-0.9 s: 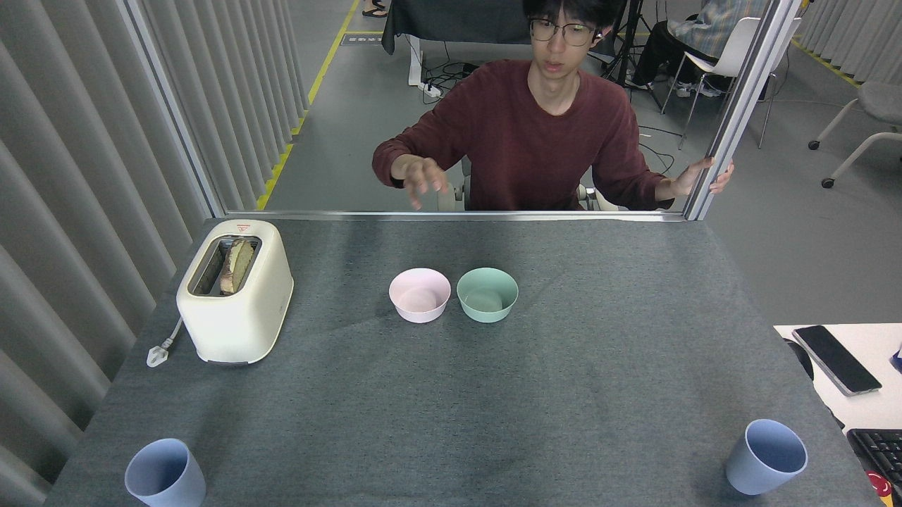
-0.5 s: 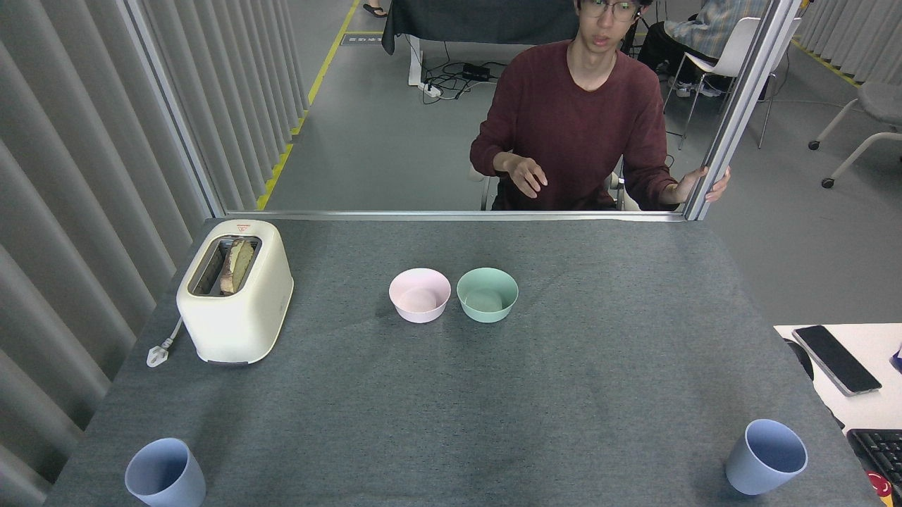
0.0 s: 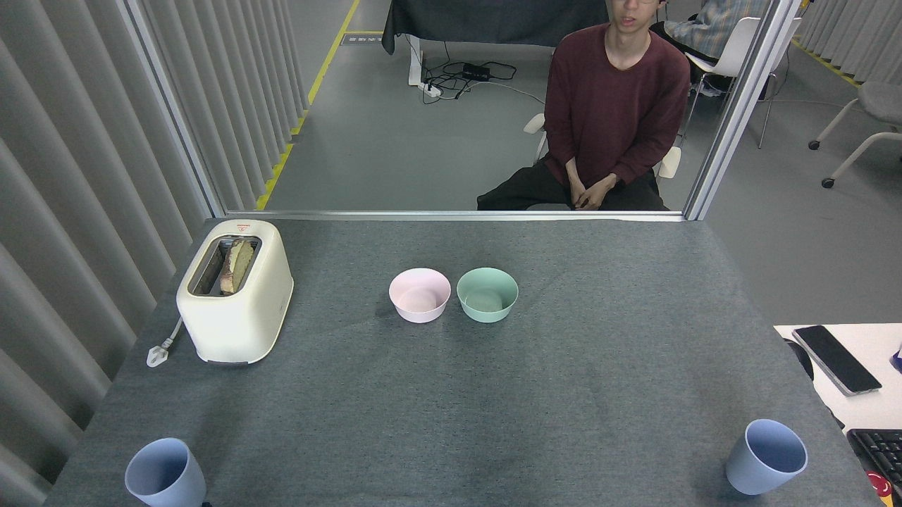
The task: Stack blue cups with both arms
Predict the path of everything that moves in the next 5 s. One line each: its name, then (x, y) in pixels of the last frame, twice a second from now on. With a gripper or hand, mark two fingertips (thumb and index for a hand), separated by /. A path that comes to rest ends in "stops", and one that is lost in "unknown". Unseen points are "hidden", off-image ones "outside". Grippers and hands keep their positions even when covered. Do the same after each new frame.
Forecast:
blue cup: (166, 475) (182, 465) (301, 447) (424, 451) (465, 472) stops
blue cup: (765, 456) (765, 456) (765, 456) (765, 456) (765, 456) (765, 456) (765, 456) (765, 456) (765, 456) (765, 455) (721, 435)
hand on the left: (585, 193)/(581, 206) (601, 169)/(597, 181) (610, 165)/(605, 177) (617, 163)/(613, 174) stops
hand on the right: (582, 194)/(575, 206) (598, 169)/(593, 180) (607, 166)/(601, 177) (614, 166)/(607, 176) stops
robot's left gripper: outside/(197, 503) (144, 469)/(206, 452) (215, 415)/(238, 414) (426, 428)/(448, 442) (446, 439)/(498, 475) (447, 441)/(499, 477) (422, 457)/(473, 494) (222, 485)/(281, 492) (141, 462)/(203, 450) (141, 455)/(204, 444) (136, 452)/(199, 442)
robot's right gripper: outside outside outside outside outside outside outside outside outside/(741, 498) (801, 471)/(736, 455) (748, 409)/(741, 408)

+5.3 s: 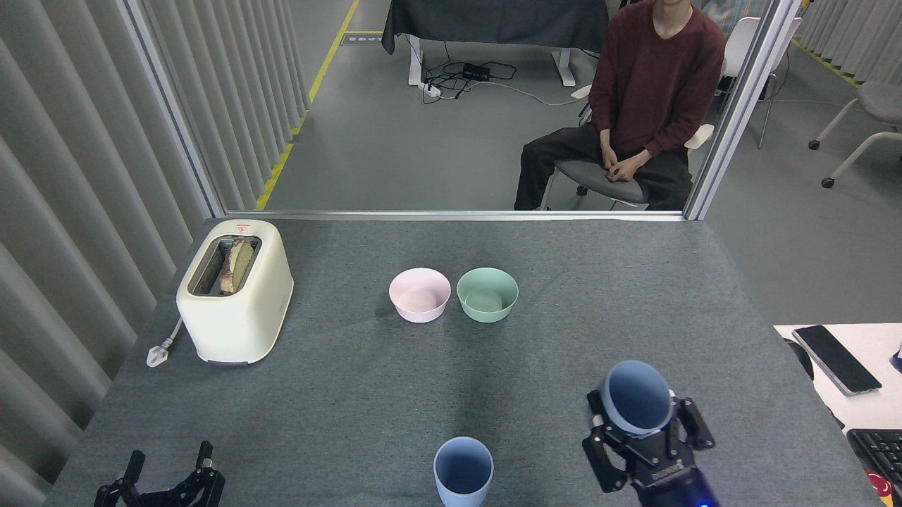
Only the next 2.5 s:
blue cup: (633, 401) (490, 435) (465, 450) stops
robot's left gripper: (136, 449)/(199, 439) (135, 449)/(198, 439) (135, 453)/(198, 442) (136, 451)/(199, 440) (143, 448)/(205, 439) (167, 481)/(230, 482)
robot's right gripper: (625, 371)/(618, 373) (463, 413)/(455, 419) (478, 407)/(433, 441) (489, 379)/(432, 420) (723, 407)/(659, 416) outside

